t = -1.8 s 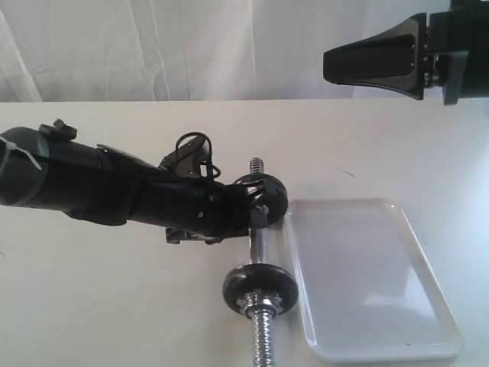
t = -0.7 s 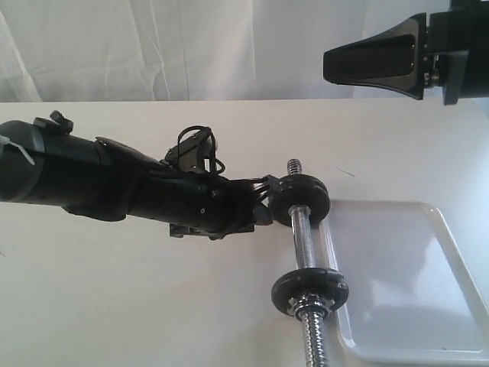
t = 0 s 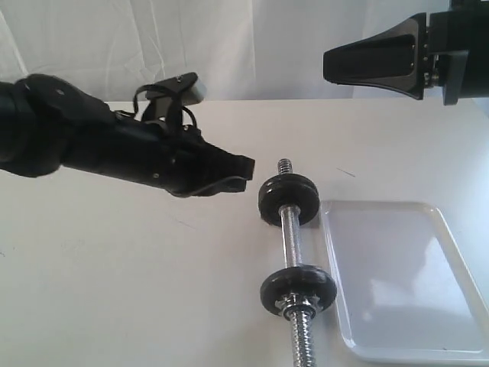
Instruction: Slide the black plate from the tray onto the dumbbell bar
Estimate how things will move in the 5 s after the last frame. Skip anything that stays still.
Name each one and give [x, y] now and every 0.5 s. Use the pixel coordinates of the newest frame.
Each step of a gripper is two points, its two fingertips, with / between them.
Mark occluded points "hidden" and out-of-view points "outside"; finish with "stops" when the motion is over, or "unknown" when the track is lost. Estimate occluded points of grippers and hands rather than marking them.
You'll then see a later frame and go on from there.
chrome dumbbell bar with plates: [294, 259] [280, 261] stops
black weight plate: [288, 196] [277, 196] stops
robot's left gripper: [240, 185]/[243, 185] [146, 162]/[149, 162] [140, 234]/[143, 234] [117, 190]/[120, 191] outside outside outside outside outside outside outside

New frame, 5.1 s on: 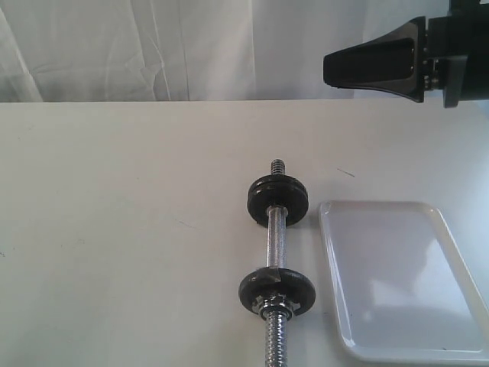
robot's right gripper: [318, 71]/[318, 71] [318, 71]/[318, 71] [318, 71]/[318, 71] outside outside outside outside outside outside outside outside

